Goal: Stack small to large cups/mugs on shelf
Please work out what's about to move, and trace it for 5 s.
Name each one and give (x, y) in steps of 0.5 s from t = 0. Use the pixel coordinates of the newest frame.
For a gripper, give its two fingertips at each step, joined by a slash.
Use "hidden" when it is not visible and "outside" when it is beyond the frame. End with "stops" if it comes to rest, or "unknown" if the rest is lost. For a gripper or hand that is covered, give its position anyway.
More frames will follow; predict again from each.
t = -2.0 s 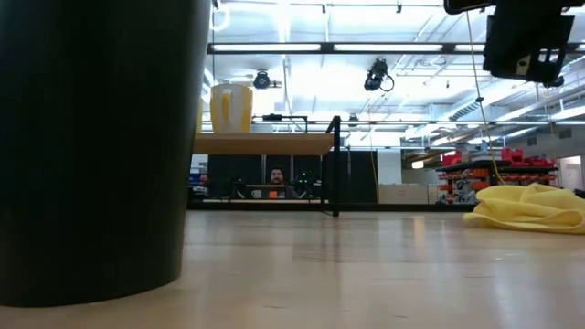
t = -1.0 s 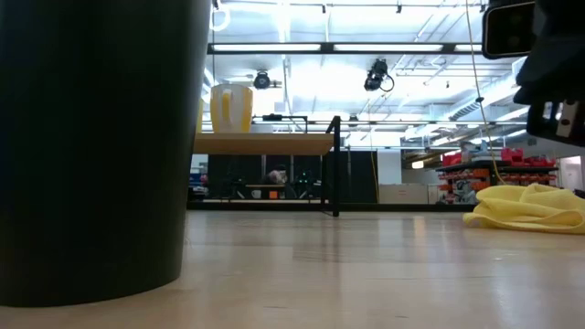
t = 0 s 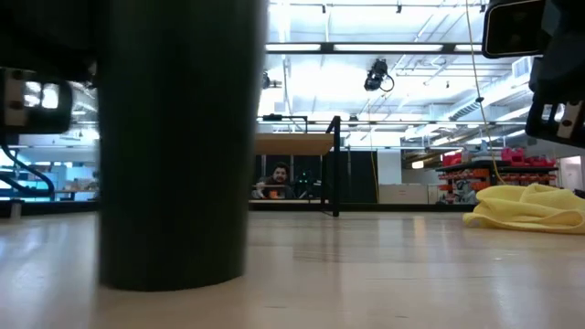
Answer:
tall black mug: (178, 140) (201, 137) (225, 135) (253, 131) (302, 130) (351, 137) (357, 144) (340, 151) (324, 156) (319, 160) (318, 163)
robot's left gripper: (94, 100)/(96, 84) (162, 112)/(164, 102) outside (172, 108)/(173, 100) (237, 142)/(238, 138) (309, 147)/(310, 145) (328, 150)/(328, 148) (329, 149)/(331, 146) (332, 151)/(333, 148) (338, 157)/(339, 155) (336, 157)/(336, 157)
robot's right gripper: (545, 87)/(542, 103) (546, 86)/(544, 102) (549, 86)/(547, 102) (525, 92)/(524, 107) (515, 82)/(514, 97) (462, 66)/(461, 81) (480, 120)/(479, 134) (401, 175)/(403, 185) (359, 176)/(362, 184) (340, 176)/(344, 183) (339, 177)/(342, 183)

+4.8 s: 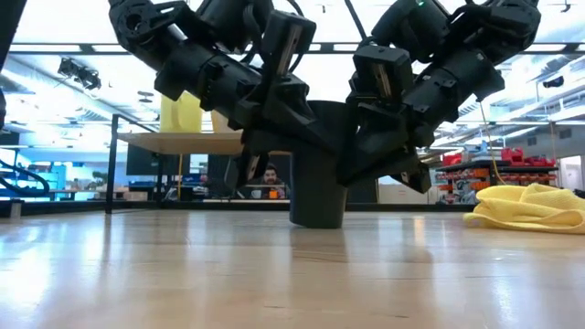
tall black mug: (319, 163) (315, 164) (315, 164) (315, 164) (315, 164) (315, 164) (315, 164) (309, 165) (298, 165) (298, 162) (300, 160)
robot's left gripper: (337, 159)/(338, 156) (322, 155)/(323, 152) (293, 84)/(294, 82) (289, 28)/(289, 28) (257, 76)/(258, 76) (273, 119)/(276, 115) (301, 108)/(307, 100) (297, 110)/(303, 103) (287, 115)/(292, 109) (278, 130)/(283, 125) (276, 134)/(282, 130)
robot's right gripper: (339, 177)/(342, 183) (339, 177)/(342, 183) (339, 163)/(342, 171) (344, 66)/(345, 76) (377, 61)/(379, 69) (384, 72)/(386, 80) (383, 112)/(385, 119) (354, 159)/(357, 164) (332, 154)/(335, 160) stops

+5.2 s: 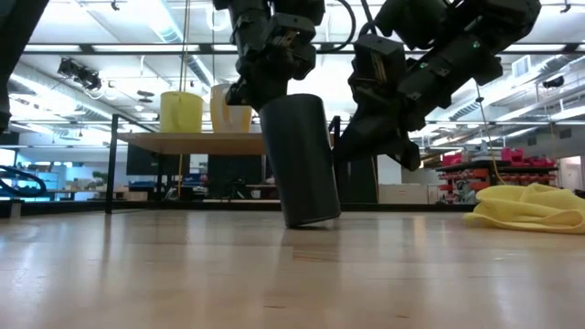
tall black mug: (301, 160) (303, 161) (305, 164) (307, 152) (303, 104) (296, 69) (285, 80) (281, 95) (283, 99) stops
robot's left gripper: (277, 134)/(282, 129) (278, 130)/(283, 125) (285, 139)/(290, 134) (291, 136)/(292, 135) (299, 86)/(299, 86) (285, 55)/(285, 55) (273, 63)/(273, 63) (270, 83)/(270, 83) (272, 86)/(272, 86) stops
robot's right gripper: (334, 154)/(337, 160) (338, 160)/(341, 165) (341, 164)/(344, 169) (341, 163)/(344, 169) (341, 161)/(344, 166) (355, 101)/(358, 107) (357, 114)/(360, 120) stops

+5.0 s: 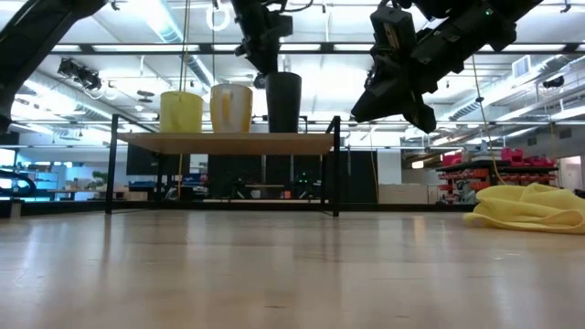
robot's left gripper: (271, 82)/(274, 82) (256, 23)/(259, 21) outside outside outside outside outside outside (134, 15)/(132, 6) (147, 38)/(145, 29) (155, 46)/(152, 37)
robot's right gripper: (353, 114)/(356, 120) (353, 100)/(356, 106) (374, 15)/(375, 23) outside outside outside outside outside outside outside outside

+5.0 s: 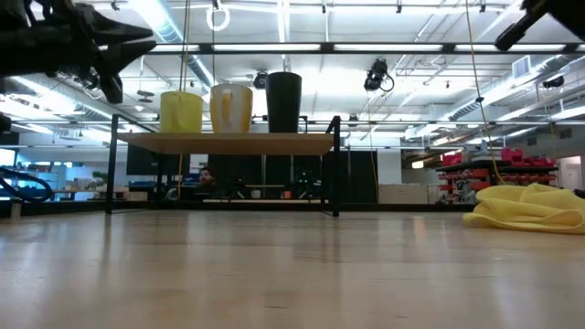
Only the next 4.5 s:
robot's left gripper: (155, 46)/(152, 37) (157, 58)/(153, 49) (159, 98)/(156, 92) (159, 100)/(156, 95) (160, 94)/(157, 88) stops
robot's right gripper: outside outside (454, 68)/(452, 73) (450, 82)/(449, 85) stops

